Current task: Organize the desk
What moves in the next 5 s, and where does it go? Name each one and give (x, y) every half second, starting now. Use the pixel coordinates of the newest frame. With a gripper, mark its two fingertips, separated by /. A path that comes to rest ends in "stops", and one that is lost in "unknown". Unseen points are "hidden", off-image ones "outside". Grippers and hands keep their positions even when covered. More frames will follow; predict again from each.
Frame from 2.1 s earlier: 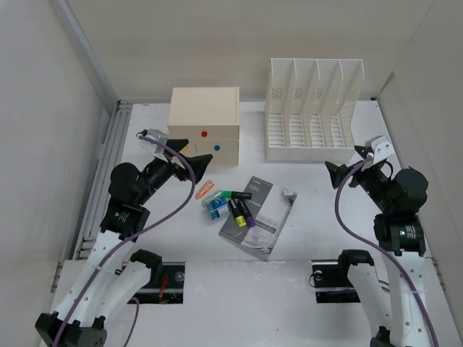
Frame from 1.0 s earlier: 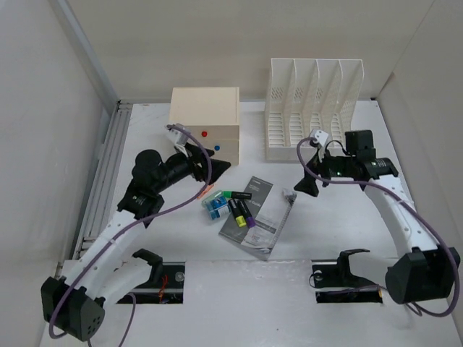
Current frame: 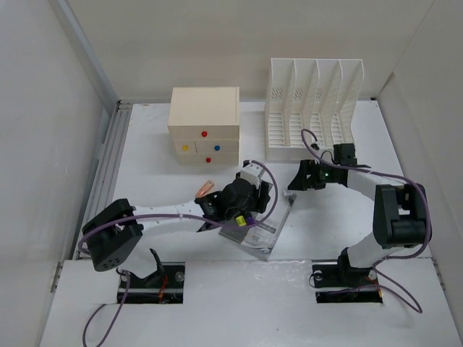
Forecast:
grey setup guide booklet: (257, 218) (257, 218) (254, 217) (259, 216) (272, 208) (285, 187) (295, 159) (308, 125) (324, 98) (313, 92) (302, 94)
purple-capped highlighter: (246, 214) (246, 214) (244, 215) (248, 214) (257, 212) (253, 223) (248, 232) stops
robot's left gripper: (256, 191)/(269, 196) (263, 198)/(273, 204) (267, 210)/(268, 211) (272, 207)/(273, 207) (267, 195)/(275, 200) (268, 191)/(277, 197) (254, 175)/(272, 184) (249, 148)/(270, 159) (201, 151)/(228, 162) (199, 164)/(225, 175) (194, 166)/(220, 176)
robot's right gripper: (288, 187)/(300, 186) (280, 200)/(290, 197) (275, 203)/(283, 200) (282, 202)/(282, 202) (298, 189)/(299, 188) (308, 175)/(308, 174) (315, 152)/(316, 151) (336, 121)/(337, 121) (349, 101)/(350, 101) (322, 96)/(323, 96) (306, 96)/(307, 96)

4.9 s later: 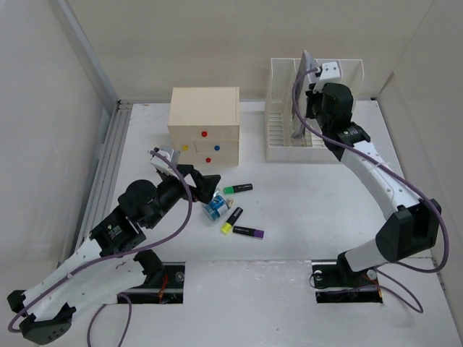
grey setup guide booklet: (303, 94) (300, 96) (300, 104) (299, 109) stops
wide cream drawer with red knob: (204, 118) (204, 118) (204, 118) (204, 118) (204, 118) (204, 118) (204, 118) (204, 118) (204, 120) (203, 129) (203, 138)
robot's left gripper: (193, 166)/(220, 175) (193, 168)/(220, 177) (193, 169)/(219, 178) (188, 160)/(216, 167) (192, 141)/(210, 142) (195, 146)/(208, 146) (198, 133)/(208, 133) (202, 135)/(208, 134) (203, 135)/(207, 135) (202, 150)/(206, 150) (204, 161)/(208, 161)
robot's right gripper: (309, 97)/(310, 97) (296, 98)/(297, 98) (296, 106)/(309, 105) (303, 103)/(331, 85) (291, 166)/(306, 148) stops

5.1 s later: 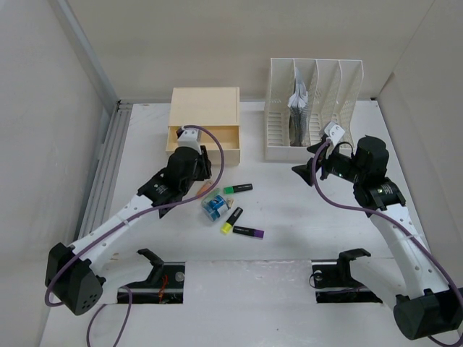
robot's left gripper: (202, 163)/(209, 163) (191, 170)/(217, 171) (173, 160)/(197, 172) (168, 168)/(195, 174) (163, 165)/(191, 170) (161, 165)/(189, 169) stops
robot's right gripper: (292, 166)/(306, 148) (292, 167)/(305, 148) (286, 179)/(297, 154) (271, 161)/(284, 136) (248, 187)/(261, 163) (236, 221)/(239, 196) (220, 210)/(233, 191) (211, 212)/(227, 196) (209, 213)/(226, 197) stops

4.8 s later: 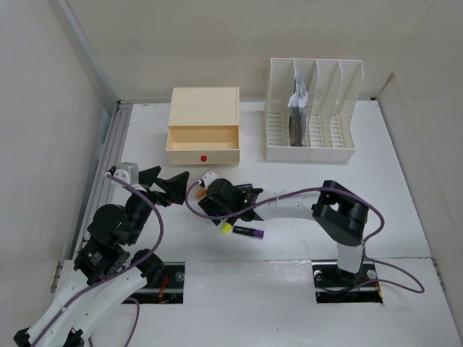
clear jar of blue clips: hidden hidden hidden (216, 166) hidden hidden hidden (219, 141) (219, 141) (219, 141) hidden
robot's left gripper: (160, 166)/(188, 171) (160, 166)/(187, 172) (156, 166)/(183, 171) (147, 168)/(174, 173) (149, 168)/(176, 173) (149, 168)/(176, 173) (149, 168)/(176, 173) (149, 168)/(176, 173) (154, 167)/(181, 172) stops
robot's right gripper: (212, 214)/(225, 201) (211, 217)/(218, 199) (213, 206)/(210, 182) (211, 154)/(220, 132) (212, 122)/(233, 111) (211, 136)/(231, 129) (211, 142)/(231, 135) (209, 139)/(228, 130) (219, 156)/(219, 156) (218, 167)/(218, 167) (212, 159)/(212, 159)

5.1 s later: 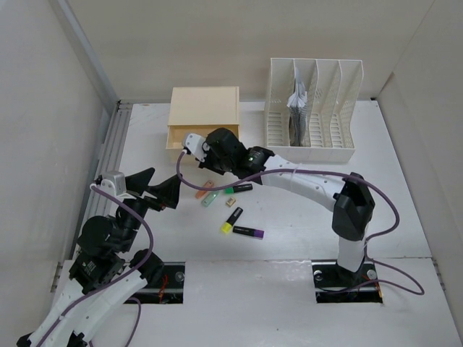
wide cream drawer with red knob: (203, 139) (203, 127) (204, 118) stops
robot's left gripper: (154, 167)/(180, 173) (154, 167)/(180, 173) (154, 167)/(180, 173) (152, 167)/(179, 173) (171, 157)/(198, 160) (182, 149)/(208, 152) (184, 144)/(212, 147) (185, 143)/(214, 146) (190, 151)/(217, 152) (186, 146)/(209, 145) (187, 161)/(206, 155)
robot's right gripper: (211, 158)/(211, 158) (210, 144)/(210, 144) (212, 130)/(212, 130) (221, 146)/(230, 119) (277, 135)/(294, 110) (287, 148)/(301, 128) (290, 152)/(303, 131) (290, 155)/(301, 134) (292, 157)/(303, 136) (293, 159)/(305, 136) (288, 153)/(306, 134)

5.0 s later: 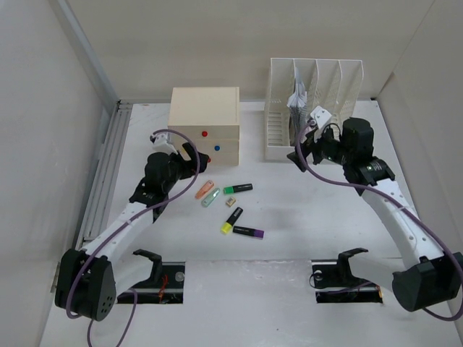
small cream drawer with yellow knob: (185, 139) (185, 139) (185, 139) (185, 139) (185, 139) (185, 140) (184, 147) (183, 152) stops
robot's left gripper: (187, 161)/(206, 156) (177, 159)/(196, 150) (180, 159)/(192, 152) (178, 159)/(188, 153) (178, 151)/(186, 146) (184, 149)/(186, 147) (182, 158)/(185, 156) (180, 169)/(182, 167) (172, 176)/(187, 165) (151, 156)/(170, 153) (158, 163)/(180, 164)
robot's right gripper: (287, 154)/(304, 135) (292, 147)/(312, 130) (292, 147)/(311, 130) (292, 147)/(311, 130) (292, 146)/(311, 130) (291, 147)/(311, 130) (291, 147)/(311, 130) (291, 146)/(311, 130) (291, 146)/(311, 130) (261, 189)/(261, 168) (245, 193)/(241, 182)

